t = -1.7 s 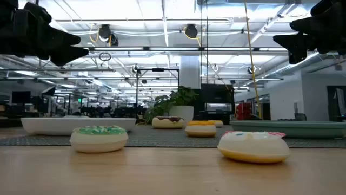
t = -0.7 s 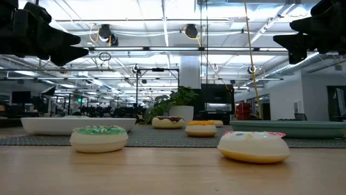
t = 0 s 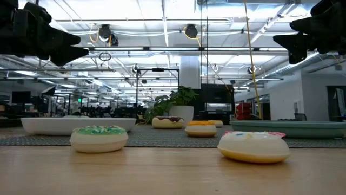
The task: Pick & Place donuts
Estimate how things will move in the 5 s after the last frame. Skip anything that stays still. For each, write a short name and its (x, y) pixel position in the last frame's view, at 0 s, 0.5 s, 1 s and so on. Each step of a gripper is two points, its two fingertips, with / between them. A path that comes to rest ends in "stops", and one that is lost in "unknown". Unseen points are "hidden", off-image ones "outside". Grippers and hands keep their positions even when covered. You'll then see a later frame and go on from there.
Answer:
robot's right gripper: (287, 33)/(276, 44) (287, 33)/(276, 44) (287, 33)/(276, 44) (287, 33)/(276, 44) (287, 32)/(276, 44) (277, 28)/(271, 41) (272, 64)/(280, 66) (269, 96)/(282, 94) (266, 120)/(278, 117) (267, 123)/(279, 119) (271, 122)/(279, 120)

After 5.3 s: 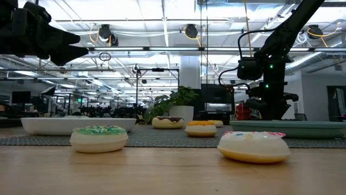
yellow-iced donut: hidden hidden (249, 121) (224, 111) (201, 86) (196, 41) (220, 1) hidden (276, 40) (277, 81) (278, 90)
robot's right gripper: (272, 122)/(278, 120) (262, 121)/(269, 119) (243, 117)/(249, 117) (219, 105)/(224, 108) (198, 74)/(200, 82) (195, 25)/(191, 39) outside outside (267, 24)/(261, 40) (270, 63)/(267, 74) (262, 47)/(261, 55)

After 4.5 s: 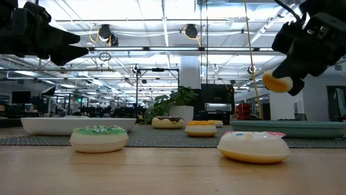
yellow-iced donut: (277, 81) (278, 90) (278, 100) (279, 109) (267, 121) (271, 126) stops
robot's right gripper: (270, 63)/(267, 74) (262, 47)/(261, 55) (266, 72)/(266, 76) (276, 104)/(275, 103) (265, 115)/(265, 114) (268, 119)/(268, 118) (261, 102)/(263, 103) (229, 82)/(233, 84) (219, 104)/(225, 103) (221, 121)/(228, 120) (218, 121)/(225, 120)

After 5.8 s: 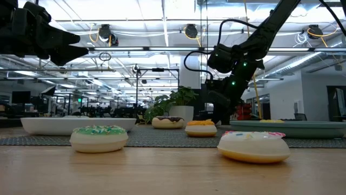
yellow donut with dark drizzle: (212, 123) (212, 123) (212, 123) (209, 121) (204, 119) (196, 111) (187, 103) (184, 95) (198, 75) (234, 53) (277, 64)
robot's right gripper: (217, 119)/(222, 119) (217, 119)/(221, 119) (217, 119)/(221, 119) (217, 119)/(221, 119) (209, 115)/(213, 117) (197, 105)/(200, 109) (188, 94)/(190, 99) (192, 82)/(191, 90) (201, 50)/(197, 63) (243, 34)/(240, 47) (287, 50)/(289, 60)

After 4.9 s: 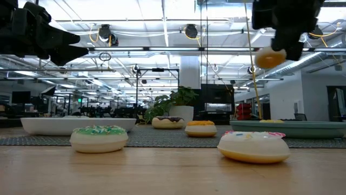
yellow donut with dark drizzle: (270, 57) (294, 81) (301, 100) (306, 120) (300, 120) (293, 117) hidden (296, 126) (295, 126) (291, 126) (291, 126)
green tray: (291, 129) (291, 129) (291, 129) (291, 129) (291, 129) (291, 129) (296, 128) (299, 129) stops
robot's right gripper: (273, 43)/(274, 54) (295, 68)/(298, 74) (309, 92)/(313, 95) (307, 106)/(310, 109) (300, 106)/(304, 108) (294, 102)/(296, 105) (302, 114)/(305, 116) (295, 110)/(299, 114) (280, 105)/(288, 110) (242, 72)/(249, 80) outside/(225, 17)

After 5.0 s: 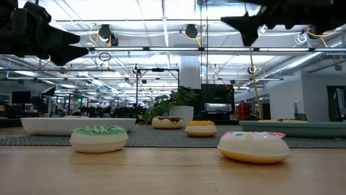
white donut with colorful sprinkles: (254, 147) (254, 147) (254, 147) (254, 147) (254, 147) (254, 147) (251, 147) (245, 147) (238, 147) (235, 141) (233, 135)
robot's right gripper: outside/(225, 13) outside outside outside/(216, 15) (268, 54)/(243, 69) (283, 95)/(259, 103) (272, 100)/(253, 107) (261, 84)/(245, 94) (253, 103)/(240, 109) (251, 101)/(239, 105) (244, 82)/(238, 85)

